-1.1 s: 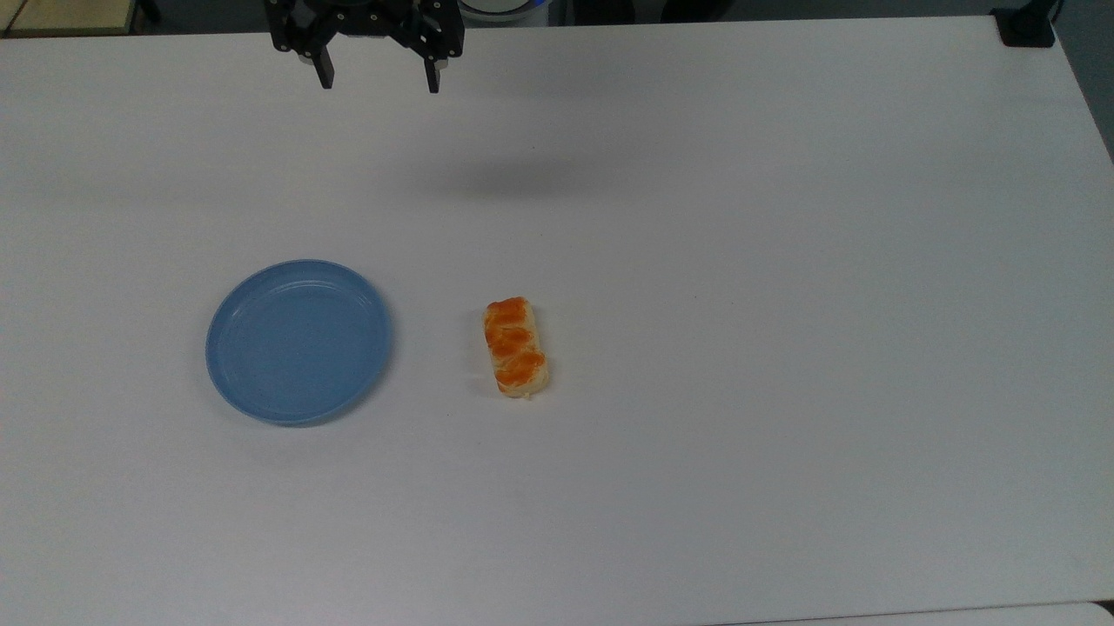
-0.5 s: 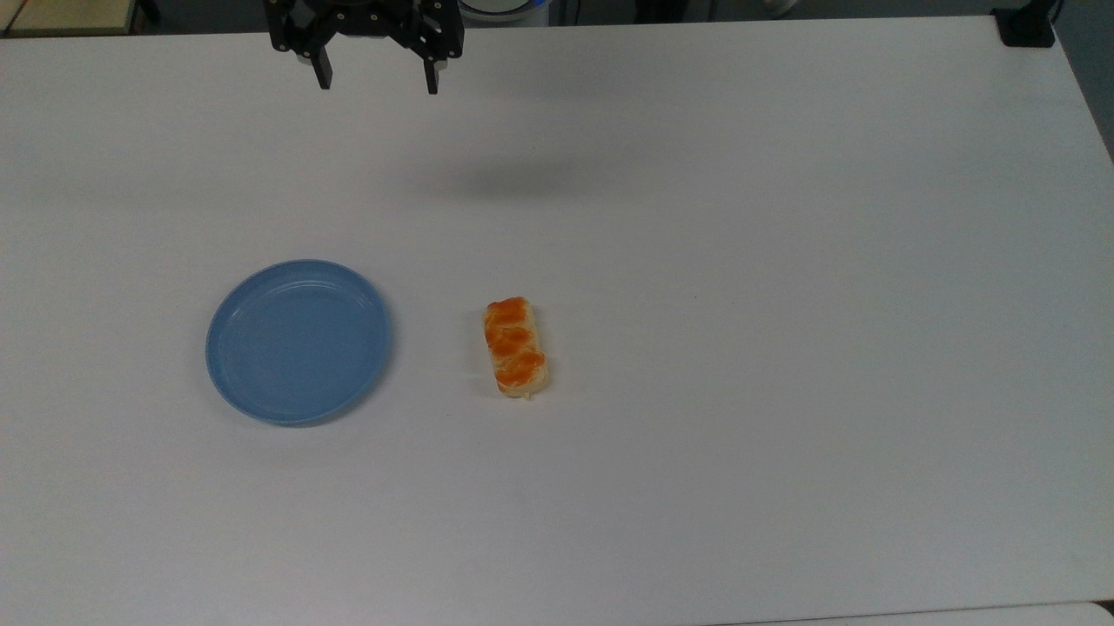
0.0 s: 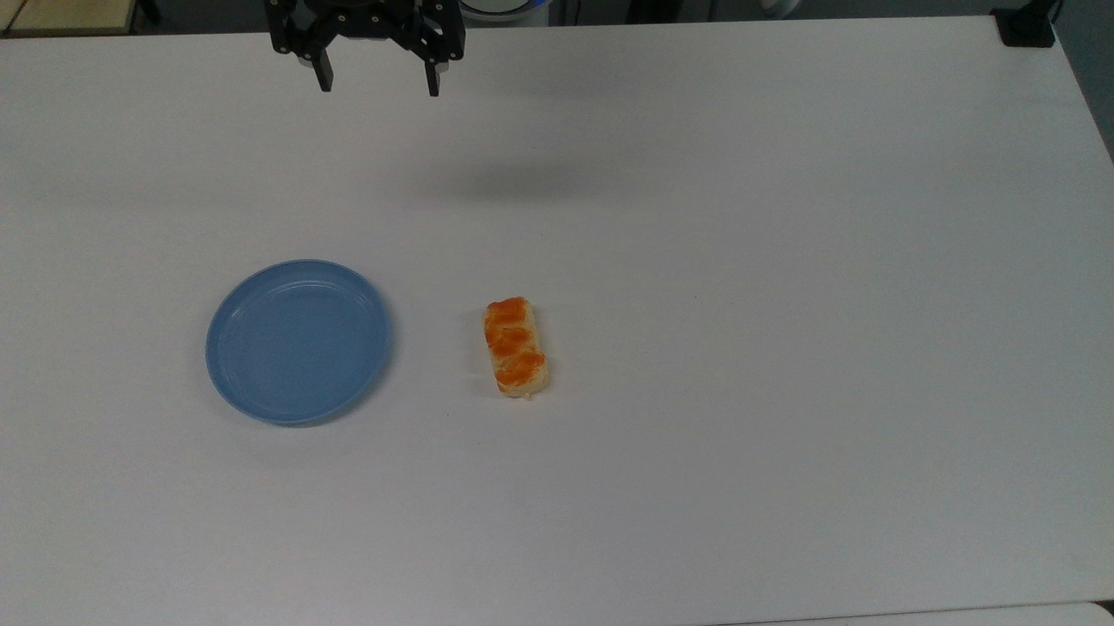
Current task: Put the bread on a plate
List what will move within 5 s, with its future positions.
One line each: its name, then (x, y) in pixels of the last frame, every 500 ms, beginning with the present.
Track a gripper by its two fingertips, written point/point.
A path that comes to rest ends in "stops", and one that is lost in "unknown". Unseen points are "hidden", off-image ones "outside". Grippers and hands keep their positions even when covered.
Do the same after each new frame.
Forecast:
golden bread roll: (515, 348) (515, 348) (515, 348) (515, 348) (515, 348) (515, 348) (519, 349) (513, 351) (441, 345) (318, 333) (286, 334)
gripper: (333, 86)/(430, 90) (351, 94)/(447, 96) (400, 180)/(492, 178) (435, 254)/(521, 249) (457, 313)/(536, 309) (471, 336)/(547, 332) (484, 353)/(557, 351) (499, 362)/(540, 361) (432, 352)/(479, 354) (273, 326)/(323, 336) (265, 326)/(326, 339)

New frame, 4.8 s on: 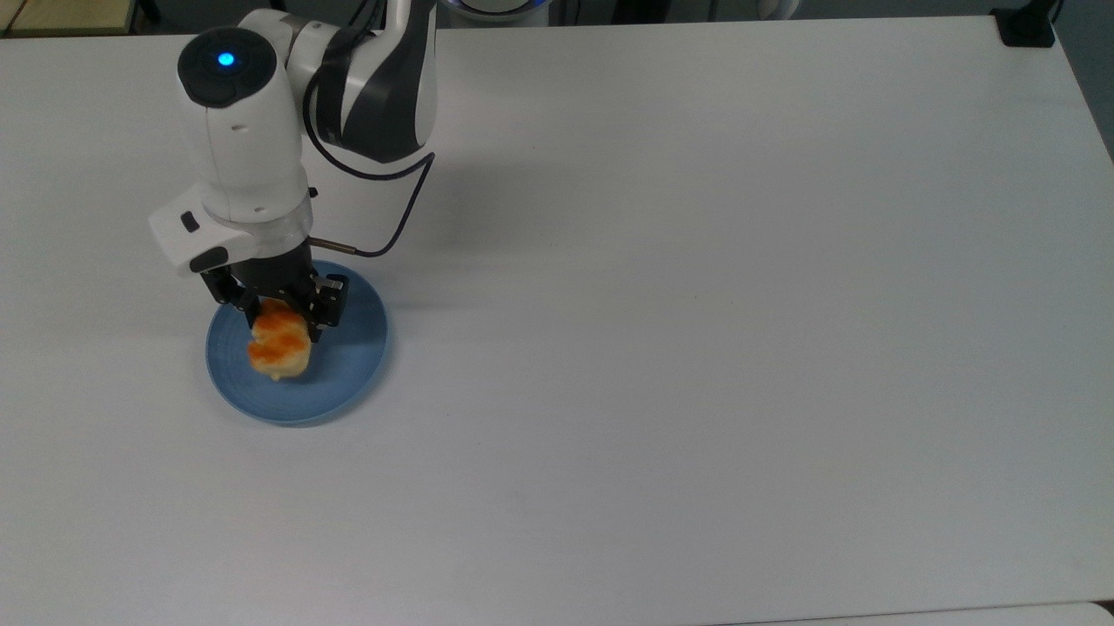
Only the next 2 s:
gripper: (259, 325)/(313, 336) (262, 325)/(340, 340) (317, 211)/(406, 219) (381, 90)/(475, 89) (391, 86)/(485, 87)

